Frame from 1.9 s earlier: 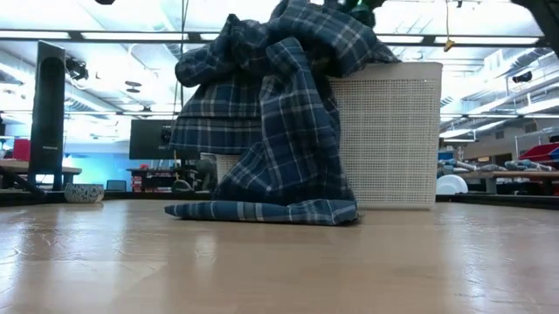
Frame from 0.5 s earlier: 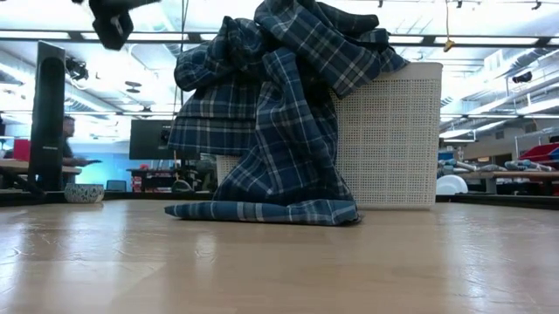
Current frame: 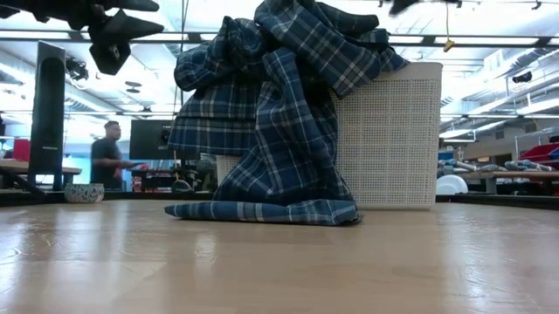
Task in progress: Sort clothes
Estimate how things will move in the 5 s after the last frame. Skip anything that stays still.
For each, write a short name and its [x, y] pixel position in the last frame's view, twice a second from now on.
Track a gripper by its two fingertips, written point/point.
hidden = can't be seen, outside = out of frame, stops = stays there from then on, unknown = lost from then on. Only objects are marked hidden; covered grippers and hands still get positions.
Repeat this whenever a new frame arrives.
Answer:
blue plaid pants: [278, 110] [275, 112] [273, 108] [255, 70] [273, 98] [282, 116] [286, 129] stops
robot's left gripper: [162, 28]/[158, 8] [150, 13]/outside [138, 3]/outside [144, 7]/outside [147, 12]/outside [150, 16]/outside [145, 15]/outside [148, 18]/outside [149, 9]/outside [151, 16]/outside [171, 98]/[175, 85]
robot's right gripper: [385, 5]/[391, 16] [302, 111]/[315, 123] [277, 111]/[278, 112] outside [300, 20]/[300, 20] [303, 154]/[303, 154] [299, 123]/[302, 125] [317, 33]/[326, 45] [319, 5]/[326, 22] [379, 13]/[386, 25] [486, 59]/[494, 69]

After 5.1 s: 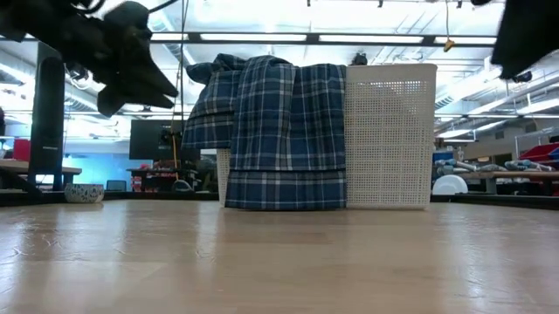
blue plaid pants: [285, 133] [294, 131] [303, 130] [313, 129] [313, 130] [313, 130] [313, 130] [313, 130] [316, 130] [319, 130] [322, 130]
white mesh laundry basket: [325, 136] [334, 137] [344, 137] [353, 138] stops
robot's left gripper: [173, 104]/[177, 94] [188, 106]/[194, 100] [224, 106]/[228, 99] [260, 19]/[260, 19] [274, 22]/[275, 21] [224, 54]/[228, 48] [205, 119]/[208, 110] [209, 137]/[210, 129] [215, 125]/[213, 114] [223, 112]/[222, 102] [237, 91]/[237, 90]
robot's right gripper: [495, 67]/[503, 80] [518, 127]/[521, 138] [520, 115]/[522, 127] [500, 121]/[502, 131] [489, 120]/[492, 130] [489, 117]/[492, 128] [481, 111]/[486, 123] [467, 103]/[477, 117] [445, 104]/[456, 118] [435, 106]/[446, 119] [427, 108]/[437, 120]

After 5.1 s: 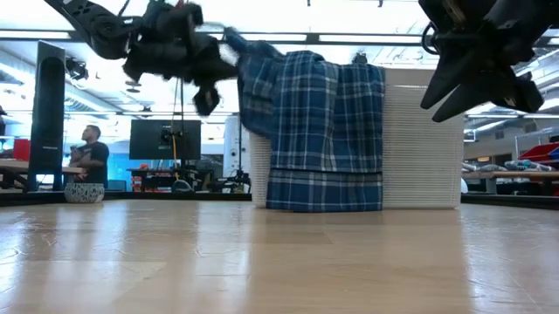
blue plaid pants: [322, 130] [333, 132] [338, 134] [330, 136] [331, 135] [331, 135] [331, 135] [331, 135] [331, 128] [333, 127] [334, 132]
robot's left gripper: [243, 72]/[243, 72] [284, 14]/[284, 14] [334, 97]/[334, 97] [330, 126]/[331, 123] [331, 76]/[332, 71] [299, 54]/[301, 50] [248, 54]/[250, 50] [195, 68]/[196, 64] [188, 72]/[188, 69] [185, 77]/[185, 73] [182, 80]/[183, 77]
robot's right gripper: [423, 108]/[433, 120] [398, 105]/[407, 116] [380, 93]/[389, 106] [379, 91]/[388, 104] [391, 101]/[399, 112] [419, 108]/[426, 118] [388, 143]/[396, 145] [341, 153]/[343, 154] [311, 59]/[311, 59] [320, 16]/[320, 16] [403, 43]/[405, 43]

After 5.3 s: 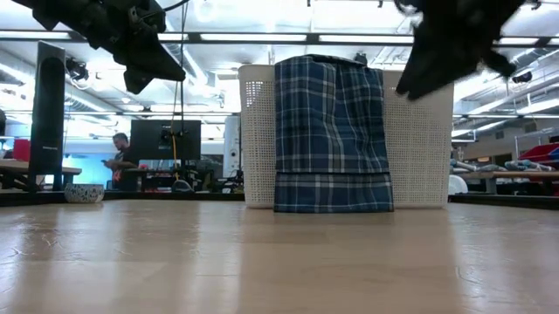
blue plaid pants: [335, 136] [335, 136] [331, 136] [308, 121] [326, 135] [326, 140] [326, 140] [326, 140] [322, 139] [308, 133] [325, 119]
robot's right gripper: [399, 93]/[408, 99] [370, 153]/[387, 164] [341, 141]/[346, 145] [303, 66]/[303, 66] [297, 17]/[297, 17] [337, 23]/[337, 23] [408, 52]/[409, 53] [373, 134]/[384, 141] [362, 178]/[378, 186] [289, 168]/[290, 168] [288, 4]/[288, 4]

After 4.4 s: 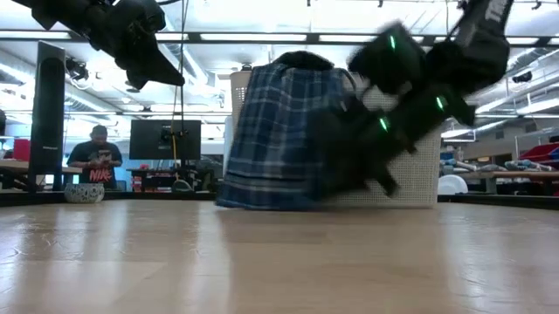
blue plaid pants: [305, 137] [323, 116] [332, 132] [335, 144] [338, 141] stops
robot's left gripper: [183, 83]/[183, 81] [189, 75]/[189, 72] [191, 72]/[191, 69] [189, 74]/[189, 72] [185, 81]/[185, 79] [202, 47]/[202, 44] [202, 22]/[201, 18] [168, 39]/[166, 35] [135, 26]/[132, 22] [137, 52]/[133, 48] [137, 56]/[133, 52]
robot's right gripper: [310, 195]/[312, 197] [279, 14]/[279, 14] [298, 73]/[298, 73] [301, 163]/[302, 163] [305, 91]/[313, 96] [335, 45]/[340, 50] [371, 61]/[373, 66] [398, 22]/[396, 33] [403, 19]/[399, 32] [415, 4]/[410, 18] [420, 13]/[414, 26]

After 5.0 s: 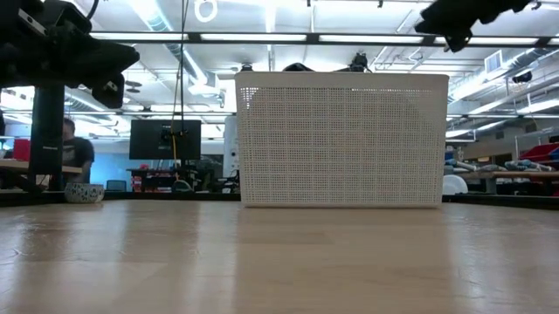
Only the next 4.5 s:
robot's left gripper: [137, 56]/[133, 52] [137, 56]/[133, 53] [137, 57]/[133, 53] [137, 55]/[133, 51] [137, 54]/[133, 50] [137, 54]/[133, 50] [137, 54]/[133, 50] [129, 48]/[125, 44] [122, 43]/[117, 38] [121, 43]/[117, 38]
robot's right gripper: [420, 13]/[414, 26] [436, 44]/[427, 58] [444, 85]/[436, 97] [441, 90]/[434, 99] stops

